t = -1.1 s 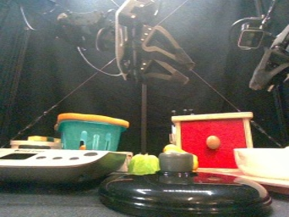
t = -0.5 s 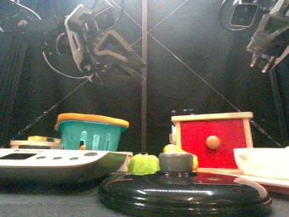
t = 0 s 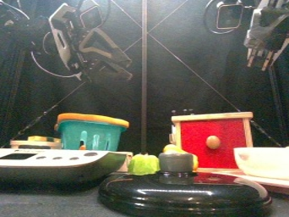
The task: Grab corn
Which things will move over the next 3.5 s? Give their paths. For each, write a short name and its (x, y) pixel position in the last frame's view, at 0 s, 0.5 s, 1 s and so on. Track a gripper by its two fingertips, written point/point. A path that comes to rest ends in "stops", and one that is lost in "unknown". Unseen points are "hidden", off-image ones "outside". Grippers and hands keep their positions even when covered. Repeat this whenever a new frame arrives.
left gripper: (131, 63)/(131, 77) (127, 68)/(128, 82) (117, 68)/(118, 82) (112, 65)/(114, 79) (106, 63)/(109, 77) (101, 61)/(104, 75) (98, 61)/(101, 76) (94, 62)/(97, 76)
right gripper: (249, 67)/(263, 70) (250, 66)/(265, 68) (261, 68)/(270, 68) (268, 99)/(277, 98) (275, 130)/(283, 129) (281, 155)/(287, 153) (282, 157)/(287, 155) (282, 158)/(287, 156)

